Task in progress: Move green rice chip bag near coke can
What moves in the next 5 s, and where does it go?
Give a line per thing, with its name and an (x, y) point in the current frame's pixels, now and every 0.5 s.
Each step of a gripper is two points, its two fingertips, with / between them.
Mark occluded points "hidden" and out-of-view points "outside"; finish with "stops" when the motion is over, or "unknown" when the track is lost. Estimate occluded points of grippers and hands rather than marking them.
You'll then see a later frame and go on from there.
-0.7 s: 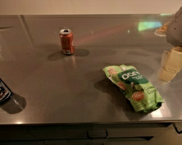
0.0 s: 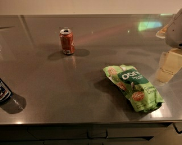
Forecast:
green rice chip bag: (134, 86) (134, 86) (134, 86) (134, 86) (134, 86) (134, 85) (134, 81) (130, 74) (124, 64) (119, 56) (112, 52)
robot gripper: (160, 84)/(157, 35) (151, 88)/(155, 44) (142, 92)/(154, 52) (135, 96)/(151, 61) (130, 101)/(147, 68) (130, 100)/(143, 78) (131, 95)/(138, 85) (129, 86)/(134, 77) (125, 75)/(130, 66) (120, 65)/(124, 57) (114, 61)/(118, 53)

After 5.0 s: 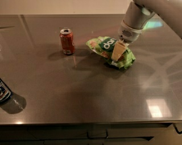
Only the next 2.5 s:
green rice chip bag: (112, 52) (105, 52) (99, 51) (94, 50) (92, 50) (92, 50)
robot gripper: (114, 61)/(118, 53) (107, 60)/(111, 52) (102, 59)/(105, 51) (98, 58)/(101, 51) (96, 58)/(99, 50) (93, 61)/(99, 45)

